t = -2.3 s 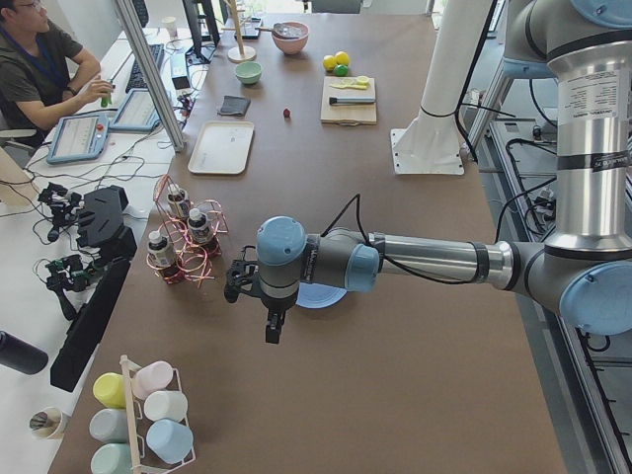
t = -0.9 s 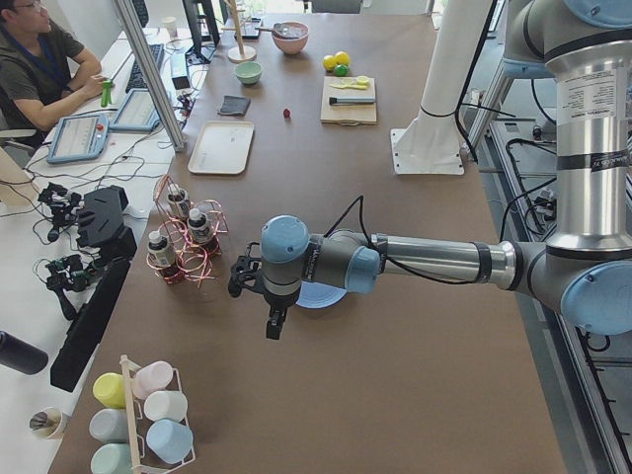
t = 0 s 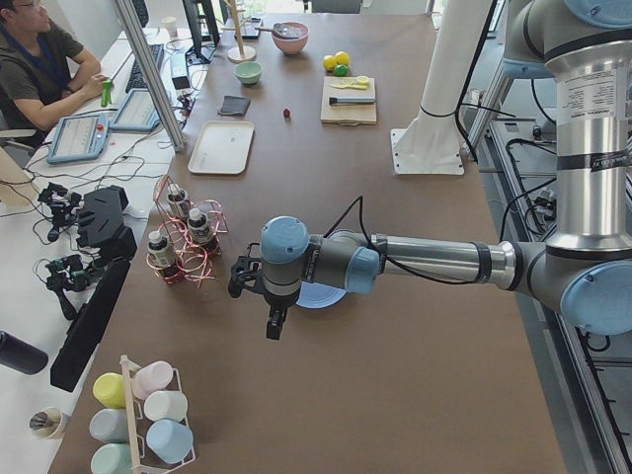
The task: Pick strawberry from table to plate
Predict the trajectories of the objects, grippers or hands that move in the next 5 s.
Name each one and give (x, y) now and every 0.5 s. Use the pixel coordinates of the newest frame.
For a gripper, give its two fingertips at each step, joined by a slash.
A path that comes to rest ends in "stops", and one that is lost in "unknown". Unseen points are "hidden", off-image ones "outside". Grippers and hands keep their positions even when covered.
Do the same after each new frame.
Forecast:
blue plate: (317, 276) (317, 276) (317, 276) (317, 276) (317, 276) (317, 276) (317, 276) (317, 276) (315, 276) (313, 276) (309, 263)
robot's left gripper: (276, 333)/(285, 299) (276, 332)/(285, 298) (277, 326)/(285, 293) (282, 320)/(290, 289) (290, 320)/(296, 290) (296, 327)/(301, 299) (297, 325)/(302, 299) (300, 320)/(305, 296) (302, 319)/(306, 299) (303, 315)/(305, 307) (305, 301)/(305, 299)

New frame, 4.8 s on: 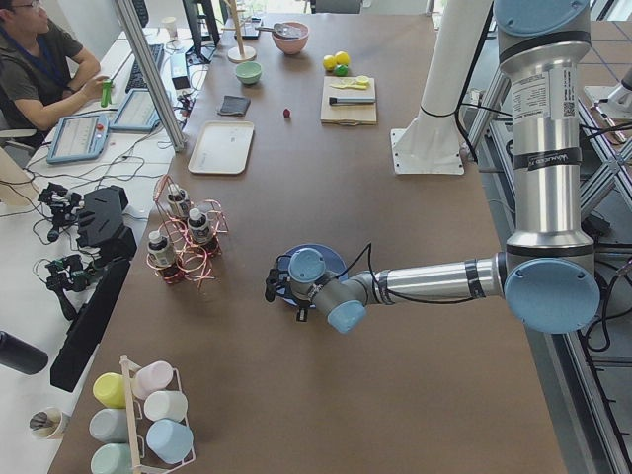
blue plate: (312, 276) (305, 249) (298, 219) (300, 183) (305, 164) (313, 157) (321, 151) stops
robot's left gripper: (304, 309)/(304, 307) (304, 286)/(304, 285) (296, 248)/(296, 247) (302, 204)/(302, 203) (315, 176)/(315, 175) (328, 168)/(328, 167) (330, 166)/(330, 165) (330, 167)/(329, 163) (329, 170)/(325, 153) (302, 177)/(301, 158) (276, 197)/(280, 177)
robot's right gripper: (314, 15)/(313, 10) (313, 16)/(312, 12) (307, 39)/(306, 33) (302, 72)/(303, 64) (294, 92)/(295, 83) (287, 106)/(287, 96) (287, 113)/(287, 104) (286, 115)/(287, 109) (285, 114)/(286, 111) (296, 117)/(296, 114) (318, 138)/(318, 135)

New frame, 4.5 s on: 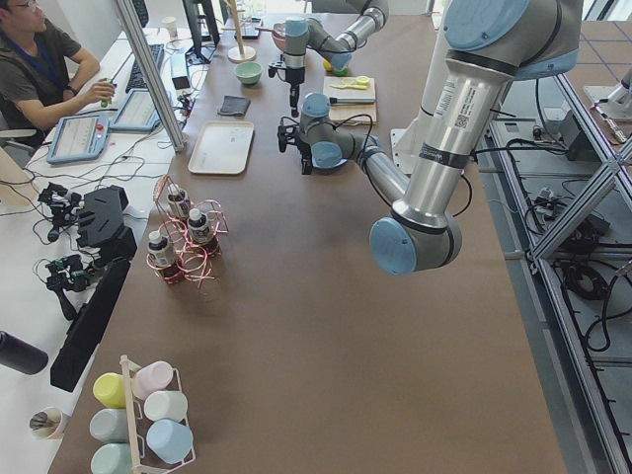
red strawberry: (294, 115) hidden hidden hidden hidden hidden hidden (323, 149) stops
robot's left gripper: (304, 175)/(303, 156) (277, 196)/(281, 176) (274, 196)/(279, 176) (275, 195)/(279, 174) (275, 197)/(279, 176) (258, 205)/(264, 184) (239, 250)/(251, 224) (249, 287)/(261, 256) (251, 298)/(263, 266) stops
robot's right gripper: (294, 116)/(295, 113) (317, 137)/(317, 133) (321, 148)/(321, 144) (322, 150)/(322, 146) (320, 145)/(321, 135) (300, 98)/(302, 89) (299, 46)/(298, 38) (313, 15)/(308, 8) (316, 11)/(311, 4) stops

